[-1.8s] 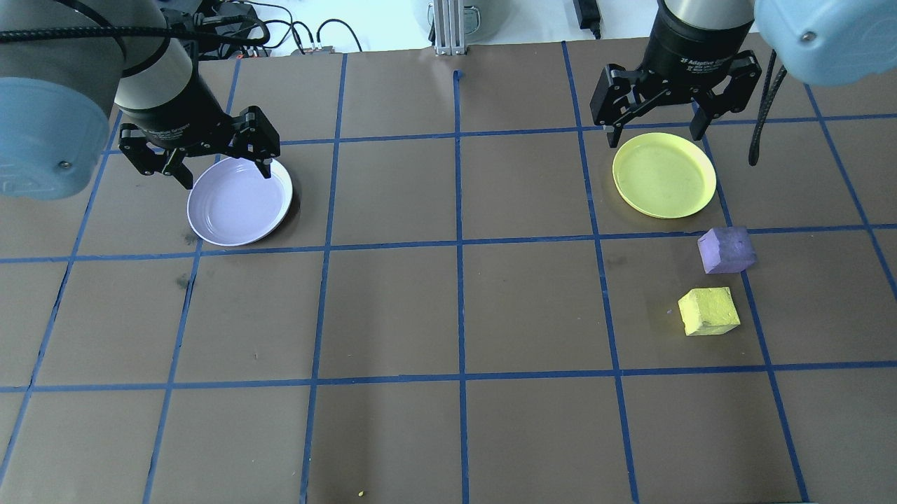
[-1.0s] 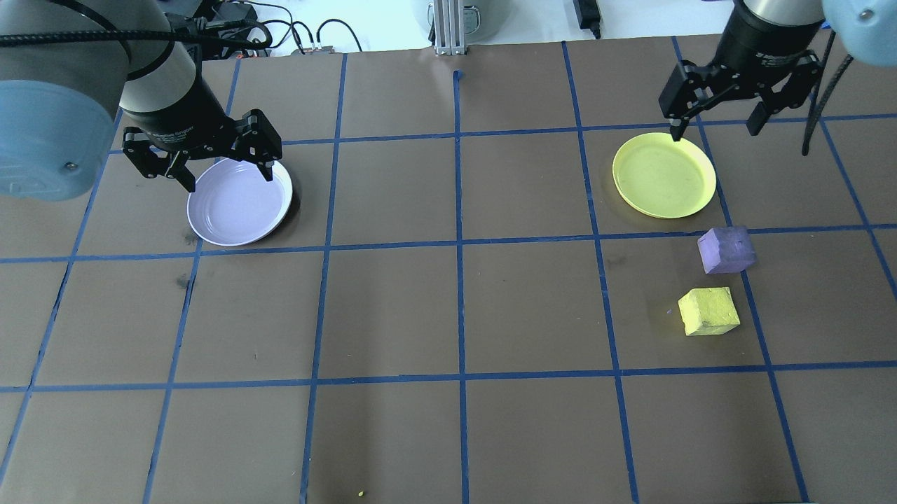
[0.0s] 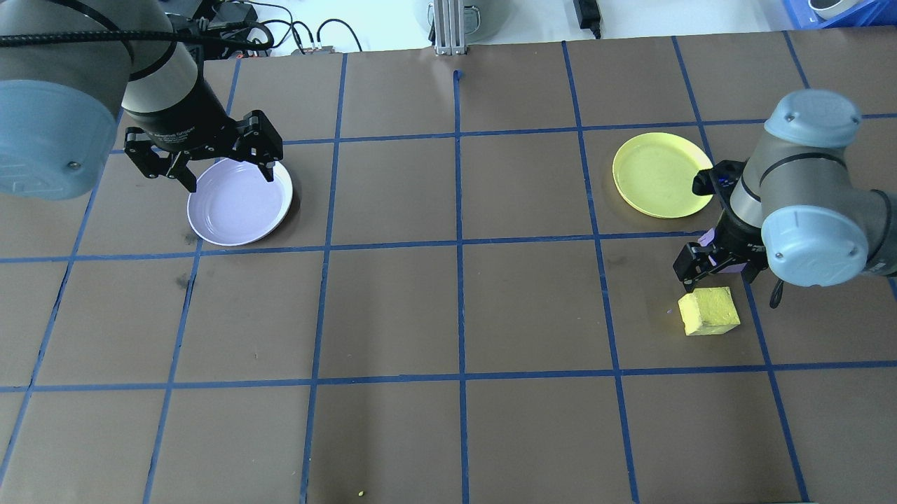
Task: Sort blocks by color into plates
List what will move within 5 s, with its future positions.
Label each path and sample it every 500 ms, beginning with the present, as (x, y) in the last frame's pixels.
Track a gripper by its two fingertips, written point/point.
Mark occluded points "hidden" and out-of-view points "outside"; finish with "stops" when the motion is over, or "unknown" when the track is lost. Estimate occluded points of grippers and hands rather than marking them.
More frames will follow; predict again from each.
yellow block: (709, 311) (711, 308) (713, 240) (700, 182) (666, 161) (660, 167) (660, 167) (660, 167) (660, 167) hidden hidden
purple block: (726, 251) (726, 251) (726, 251) (726, 251) (726, 251) (726, 251) (726, 251) (726, 251) (702, 247) (599, 253) (499, 272)
right gripper: (690, 290)/(747, 281) (692, 308)/(734, 296) (693, 240)/(738, 228) (680, 183)/(724, 171) (651, 159)/(697, 148) (671, 161)/(726, 154) (709, 192)/(765, 186) (702, 241)/(756, 233) (681, 252)/(729, 243) (581, 258)/(624, 254) (480, 275)/(522, 273)

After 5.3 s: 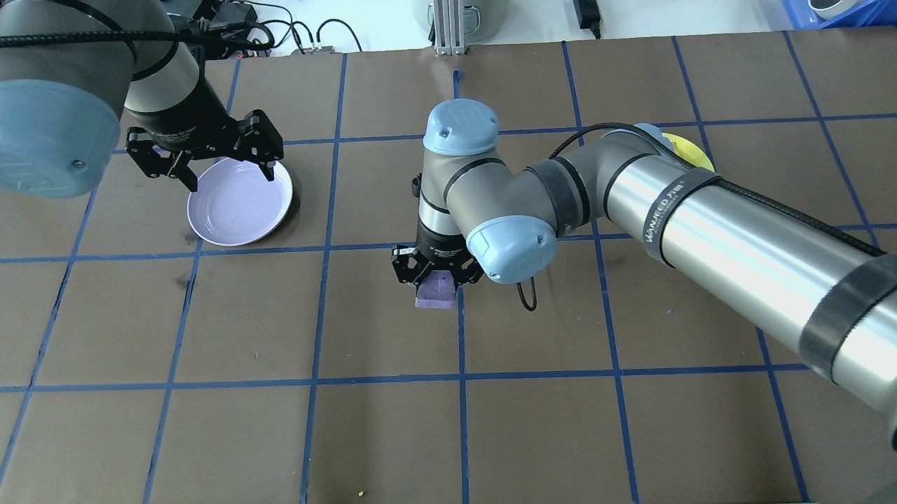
purple block: (436, 287) (414, 287) (413, 287) (413, 287) (413, 287) (413, 287) (413, 287) (413, 288) (401, 282) (323, 226) (251, 185)
left gripper: (193, 189)/(271, 179) (200, 191)/(277, 180) (232, 204)/(306, 194) (306, 239)/(374, 233) (358, 269)/(421, 271) (371, 278)/(431, 284) (380, 278)/(436, 286) (383, 289)/(433, 295) (377, 282)/(418, 289) (299, 221)/(336, 231) (226, 180)/(261, 189)
right gripper: (416, 288)/(458, 287) (407, 277)/(455, 278) (485, 232)/(548, 238) (588, 192)/(663, 199) (616, 167)/(703, 174) (619, 165)/(708, 172) (619, 167)/(706, 174) (619, 167)/(706, 174) (619, 164)/(707, 171) (621, 159)/(710, 167) (624, 157)/(713, 166)

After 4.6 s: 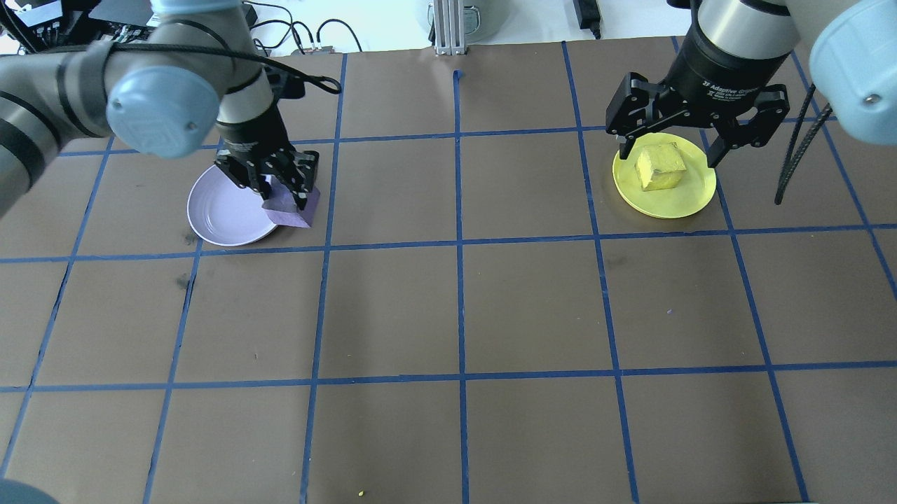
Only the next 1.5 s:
purple block: (292, 203) (239, 179) (218, 170) (227, 179)
left gripper: (266, 197)/(303, 207) (213, 175)/(248, 183) (192, 168)/(228, 175) (187, 169)/(234, 172)

